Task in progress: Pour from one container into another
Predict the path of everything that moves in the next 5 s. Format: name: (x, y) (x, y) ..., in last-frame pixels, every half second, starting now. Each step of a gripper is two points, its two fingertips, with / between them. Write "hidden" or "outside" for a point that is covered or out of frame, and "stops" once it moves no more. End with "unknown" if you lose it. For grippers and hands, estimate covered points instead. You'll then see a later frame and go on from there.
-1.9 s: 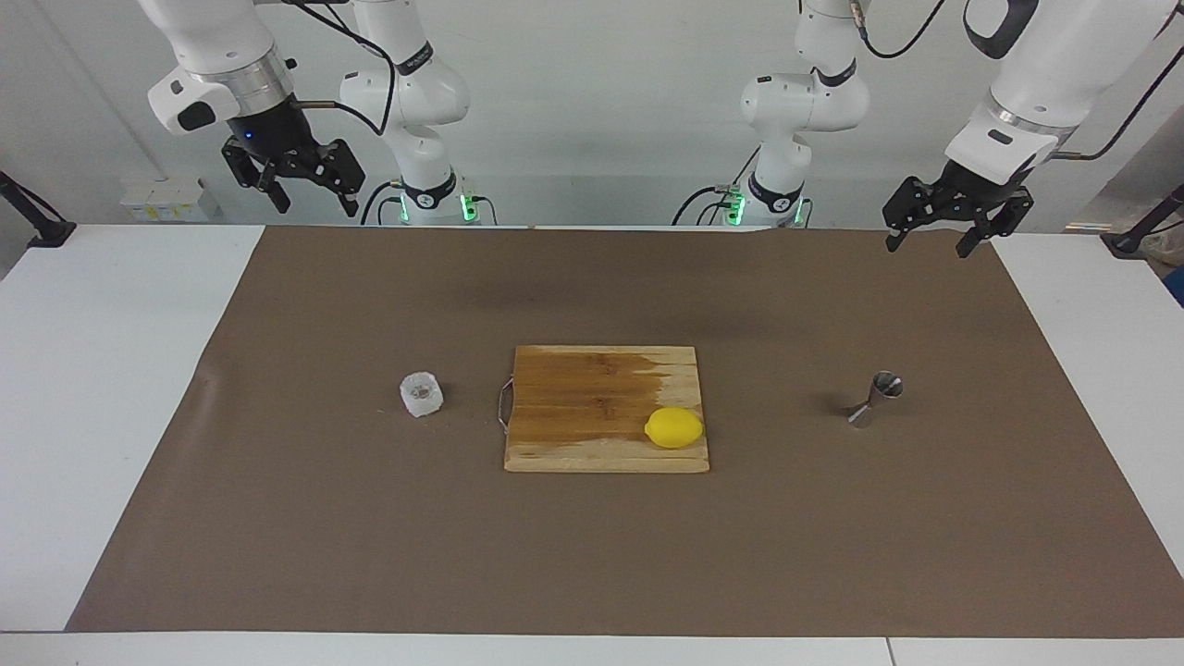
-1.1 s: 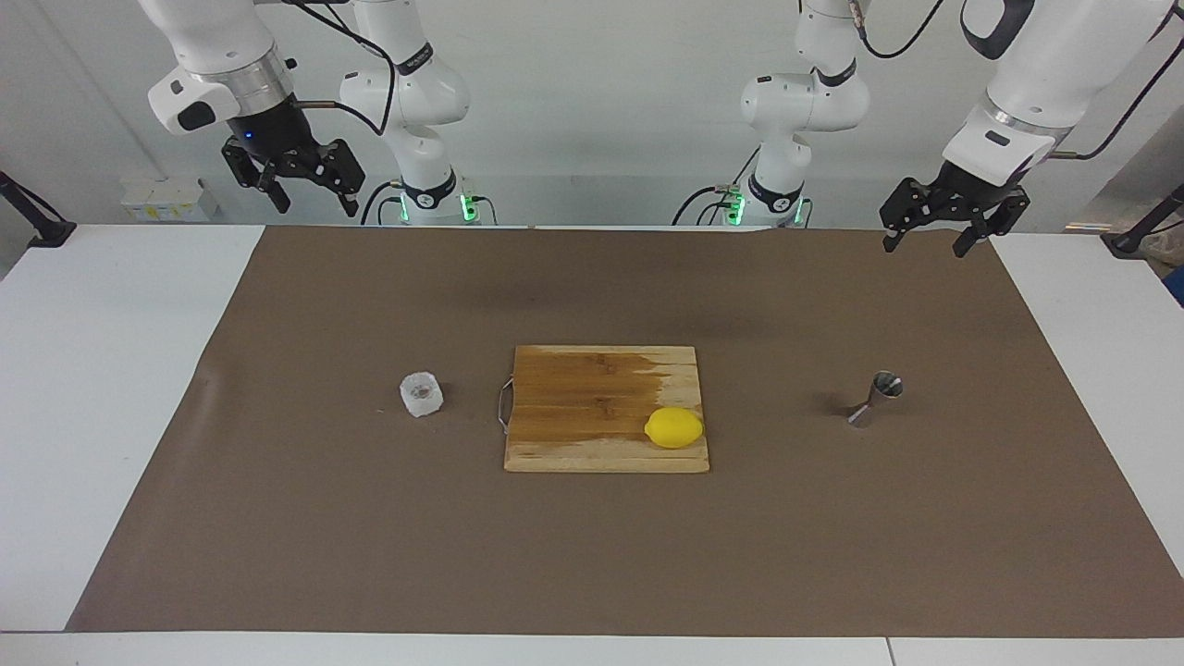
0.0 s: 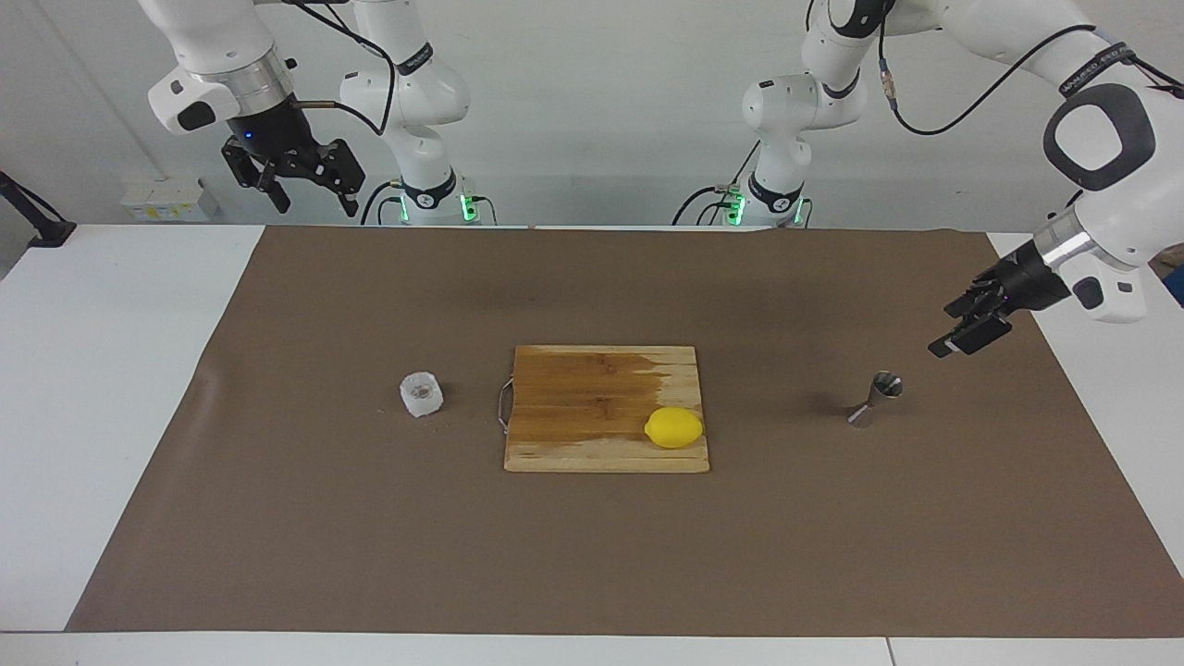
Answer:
metal jigger: (875, 398) (875, 398) (875, 398) (875, 398) (875, 398) (875, 398) (875, 398) (875, 398) (881, 399) (853, 389) (774, 363)
robot's left gripper: (943, 351)/(955, 314) (996, 407)/(977, 358) (993, 433)/(964, 385) (952, 414)/(924, 368) (915, 417)/(884, 374) (902, 428)/(867, 386) (901, 430)/(864, 389) (892, 430)/(858, 393) (874, 416)/(871, 412) (849, 407)/(845, 403) (767, 383)/(764, 378)

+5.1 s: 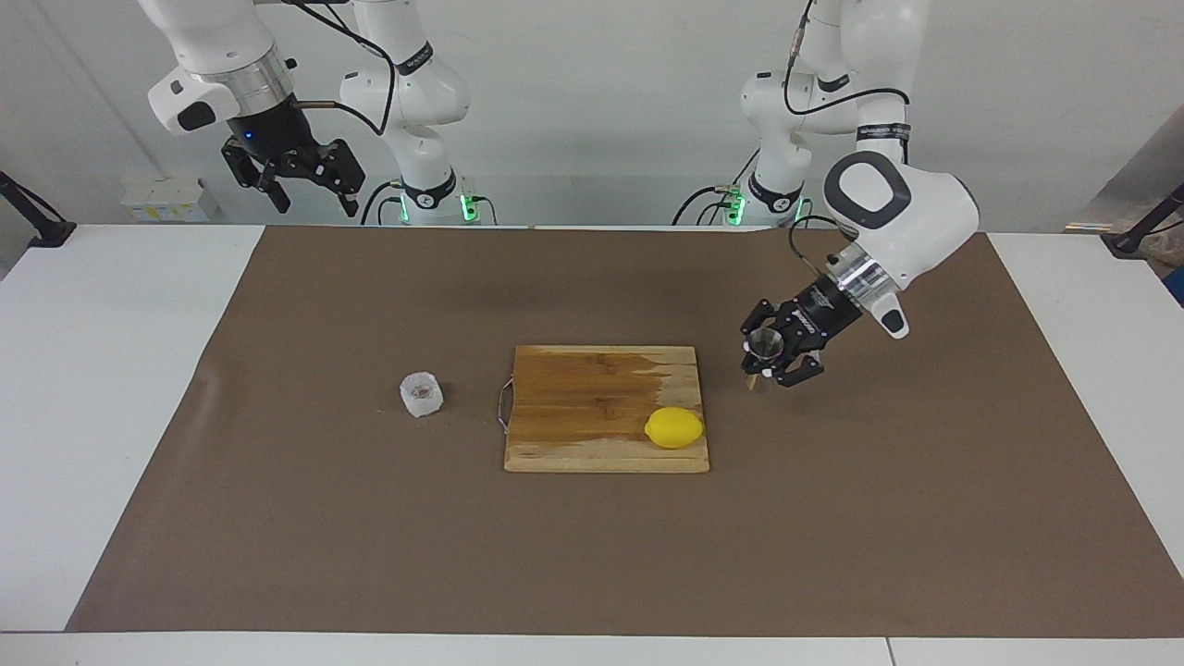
metal jigger: (760, 359) (681, 339) (641, 340) (610, 348) (596, 357) stops
robot's left gripper: (751, 378)/(747, 373) (660, 352)/(657, 347) (621, 350)/(618, 346) (591, 364)/(588, 360) (575, 373)/(572, 369) (573, 377)/(570, 373) (574, 380)/(568, 371) (588, 390)/(564, 351) (591, 383)/(566, 344) (590, 368)/(572, 333) (587, 354)/(580, 326)
robot's right gripper: (288, 207)/(352, 210) (288, 207)/(352, 210) (288, 207)/(352, 210) (288, 207)/(352, 210) (288, 207)/(352, 210) (288, 207)/(352, 210) (289, 205)/(353, 209) (293, 205)/(359, 202) (270, 226)/(332, 194) (256, 280)/(296, 237) (301, 340)/(325, 293)

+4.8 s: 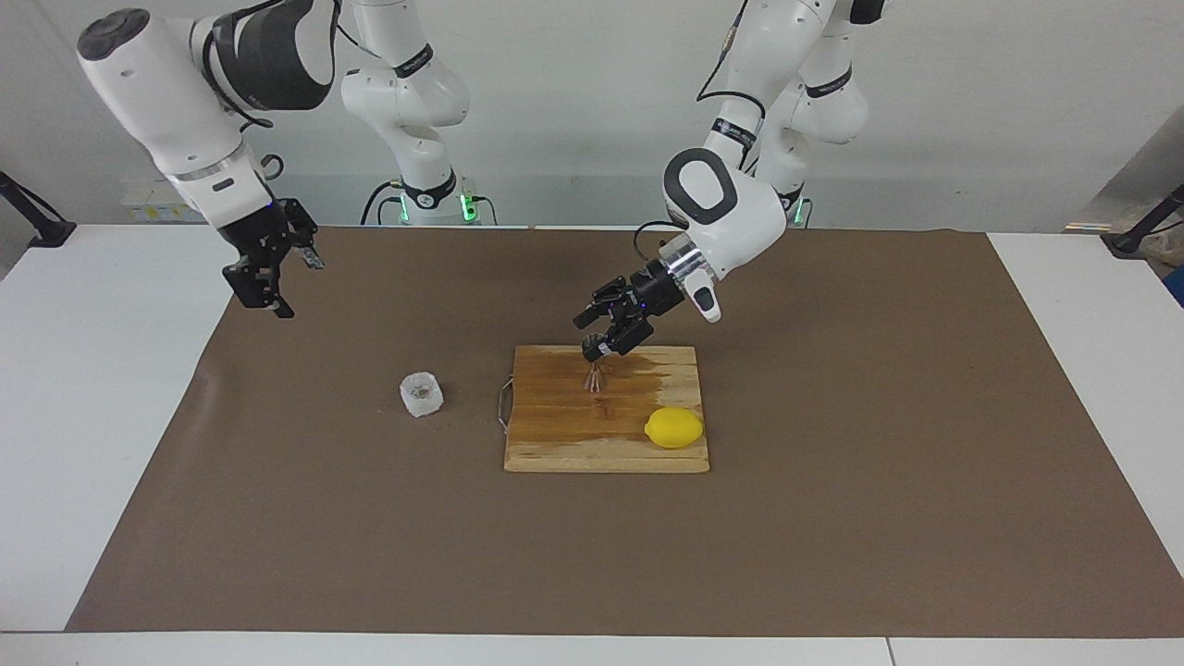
small translucent cup: (422, 394) (422, 394) (422, 394) (422, 393) (430, 389) (461, 374) (509, 347) (551, 329) (554, 327) stops
robot's left gripper: (588, 358)/(577, 327) (594, 343)/(594, 321) (641, 332)/(661, 318) (685, 303)/(729, 303) (765, 287)/(819, 291) (872, 271)/(933, 276) (923, 245)/(991, 249) stops
robot's right gripper: (289, 314)/(317, 269) (341, 389)/(359, 339) (401, 407)/(408, 360) (421, 415)/(423, 372) (437, 407)/(437, 384) (472, 393)/(477, 366) (509, 367)/(515, 341) (546, 352)/(550, 327) (553, 347)/(555, 325) stops

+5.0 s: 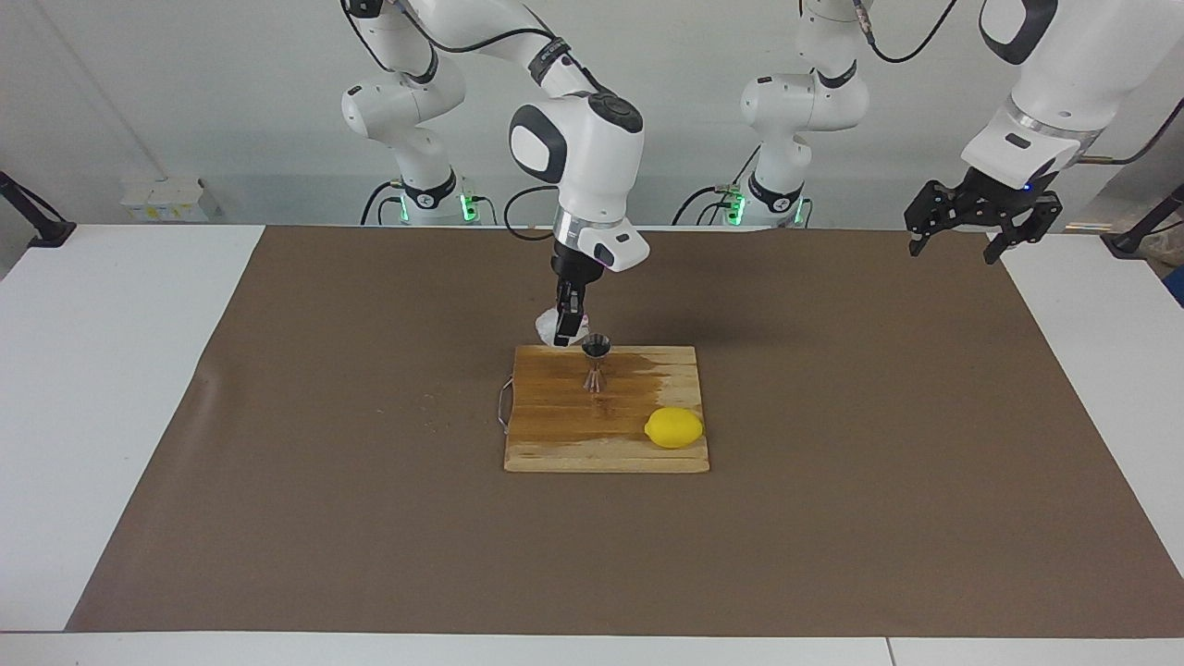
small translucent cup: (562, 327) (566, 328) (566, 329) (562, 336) (537, 345) (464, 362) (415, 378) (414, 402) (424, 403) stops
robot's right gripper: (562, 344)/(561, 324) (567, 345)/(566, 326) (567, 346)/(567, 327) (559, 357)/(560, 337) (549, 363)/(553, 341) (457, 387)/(464, 361) (420, 398)/(426, 374) (420, 420)/(428, 397) (439, 421)/(445, 398) (433, 426)/(444, 384) (423, 417)/(439, 370)

